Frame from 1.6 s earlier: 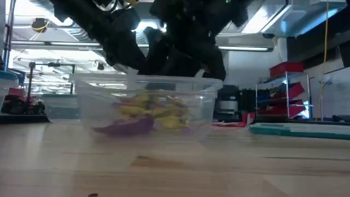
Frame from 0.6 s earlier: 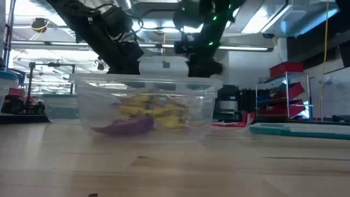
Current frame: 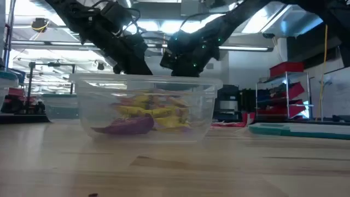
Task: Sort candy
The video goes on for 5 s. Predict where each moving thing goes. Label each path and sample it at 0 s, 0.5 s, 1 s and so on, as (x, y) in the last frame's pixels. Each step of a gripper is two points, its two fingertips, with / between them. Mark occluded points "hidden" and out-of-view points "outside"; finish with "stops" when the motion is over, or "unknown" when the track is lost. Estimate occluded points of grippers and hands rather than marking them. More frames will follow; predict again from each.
clear plastic tub: (145, 108) (133, 107) (121, 106) (114, 106) (114, 106) (114, 106) (114, 106) (114, 106) (114, 106) (125, 105) (166, 102)
red Skittles packet: hidden hidden hidden hidden hidden (131, 59) (113, 66) (109, 110) (105, 121) (112, 123) (141, 131)
left gripper: (148, 96)/(156, 93) (143, 99)/(152, 97) (138, 102)/(148, 101) (133, 96)/(143, 95) (128, 77)/(137, 75) (122, 58)/(130, 55) (114, 62)/(120, 58) (114, 62)/(119, 59) (113, 70)/(119, 67) (104, 94)/(119, 93) (109, 90)/(142, 90)
right gripper: (172, 104)/(185, 104) (167, 105)/(179, 105) (163, 106)/(174, 106) (157, 99)/(167, 99) (149, 80)/(157, 80) (141, 60)/(147, 60) (123, 69)/(129, 70) (109, 70)/(126, 71) (142, 53)/(156, 61) (200, 68)/(206, 67) (201, 93)/(217, 93)

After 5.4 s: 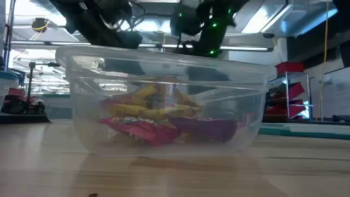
clear container with teal rim: (71, 107) (71, 107) (71, 107) (71, 107) (71, 107) (71, 107) (73, 106) (74, 102) (66, 103) (60, 107) (60, 107)
left gripper: (125, 90)/(147, 89) (132, 92)/(145, 90) (139, 93)/(151, 91) (142, 93)/(154, 91) (142, 93)/(154, 91) (140, 94)/(152, 92) (133, 99)/(144, 98) (126, 102)/(137, 102) (131, 98)/(142, 98) (140, 88)/(151, 88) (143, 80)/(155, 78)
right gripper: (189, 97)/(203, 97) (176, 99)/(189, 99) (177, 100)/(189, 100) (178, 101)/(189, 101) (178, 101)/(189, 101) (180, 99)/(191, 99) (193, 86)/(201, 87) (203, 76)/(209, 77) (205, 76)/(210, 77) (203, 71)/(208, 72) (197, 59)/(201, 60)

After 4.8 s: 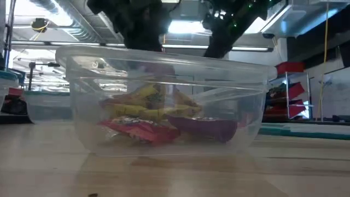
red Skittles packet: (156, 76) (153, 79) (144, 67) (120, 114) (118, 114) stops
red Skittles packet: hidden hidden hidden hidden hidden hidden hidden (172, 72) (191, 51) (200, 57) (198, 119)
left gripper: (147, 77)/(157, 76) (138, 79)/(153, 76) (133, 69)/(150, 63) (132, 104)/(150, 99) (133, 102)/(149, 99) (135, 103)/(148, 102) (140, 104)/(151, 104) (158, 71)/(167, 68) (170, 51)/(178, 44) (176, 55)/(186, 48) (172, 73)/(181, 69)
right gripper: (199, 63)/(203, 65) (194, 55)/(199, 56) (193, 54)/(198, 55) (194, 56)/(199, 57) (196, 67)/(201, 68) (196, 74)/(202, 76) (194, 72)/(199, 74) (195, 72)/(200, 73) (192, 66)/(197, 67) (189, 60)/(194, 62) (188, 58)/(193, 60)

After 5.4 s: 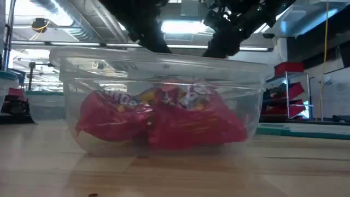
red Skittles packet: hidden hidden hidden hidden hidden hidden hidden (163, 80) (146, 46) (156, 66) (150, 107)
left gripper: (167, 59)/(174, 57) (123, 97)/(139, 96) (123, 107)/(141, 107) (126, 109)/(142, 109) (135, 98)/(147, 97) (131, 107)/(145, 106) (140, 100)/(151, 99) (152, 74)/(160, 72) (133, 41)/(142, 37) (143, 58)/(153, 56) (125, 71)/(142, 67)
right gripper: (194, 64)/(199, 66) (195, 65)/(200, 67) (194, 65)/(199, 67) (195, 66)/(200, 68) (198, 69)/(202, 70) (198, 69)/(203, 71) (198, 69)/(203, 71) (198, 69)/(203, 70) (195, 65)/(200, 67) (193, 61)/(198, 63) (191, 57)/(196, 59)

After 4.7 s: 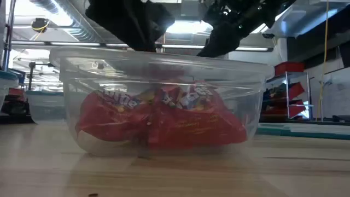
red Skittles packet: (161, 76) (150, 107) (150, 107) (150, 107) (150, 107) (150, 107) (150, 107) hidden hidden hidden hidden
red Skittles packet: hidden hidden hidden hidden hidden hidden (157, 90) (167, 87) (177, 84) (179, 96) (179, 96)
left gripper: (149, 67)/(159, 65) (124, 72)/(140, 69) (121, 74)/(136, 74) (132, 97)/(145, 96) (128, 109)/(142, 109) (137, 97)/(148, 97) (146, 89)/(158, 88) (157, 86)/(171, 83) (167, 82)/(185, 79) (155, 91)/(185, 89) (149, 89)/(167, 89)
right gripper: (192, 59)/(197, 61) (191, 57)/(196, 59) (191, 57)/(196, 59) (194, 59)/(199, 61) (194, 59)/(199, 61) (194, 59)/(199, 61) (195, 59)/(200, 61) (195, 58)/(200, 60) (195, 58)/(200, 60) (201, 63)/(206, 65) (210, 67)/(215, 69)

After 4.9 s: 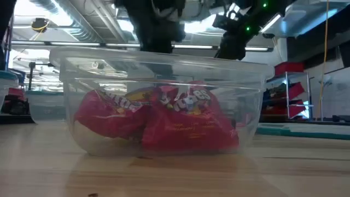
red Skittles packet: hidden hidden hidden hidden (164, 72) (149, 88) (137, 101) stops
left gripper: (153, 86)/(171, 85) (134, 101)/(152, 101) (140, 107)/(152, 106) (156, 89)/(165, 88) (157, 67)/(165, 65) (136, 86)/(145, 84) (118, 102)/(128, 100) (121, 96)/(133, 94) (132, 76)/(146, 75) (130, 87)/(144, 86) (128, 98)/(141, 98)
right gripper: (209, 67)/(214, 68) (213, 68)/(219, 70) (212, 67)/(218, 69) (211, 66)/(217, 68) (208, 63)/(213, 65) (204, 59)/(209, 61) (200, 56)/(205, 57) (200, 56)/(205, 57) (200, 56)/(205, 58) (202, 57)/(207, 58) (203, 57)/(208, 59)

